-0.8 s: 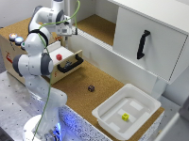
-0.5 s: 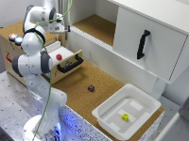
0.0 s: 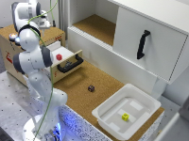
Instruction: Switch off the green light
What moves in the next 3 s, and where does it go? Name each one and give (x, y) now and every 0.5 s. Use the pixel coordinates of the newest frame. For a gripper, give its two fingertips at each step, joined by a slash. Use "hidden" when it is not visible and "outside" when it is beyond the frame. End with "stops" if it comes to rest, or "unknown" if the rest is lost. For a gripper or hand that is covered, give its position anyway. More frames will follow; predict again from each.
gripper: (43, 31)/(32, 32) (32, 33)/(21, 34) (27, 33)/(18, 35) (25, 35)/(22, 35) (26, 37)/(26, 37) (26, 38)/(26, 38) (26, 36)/(26, 36)

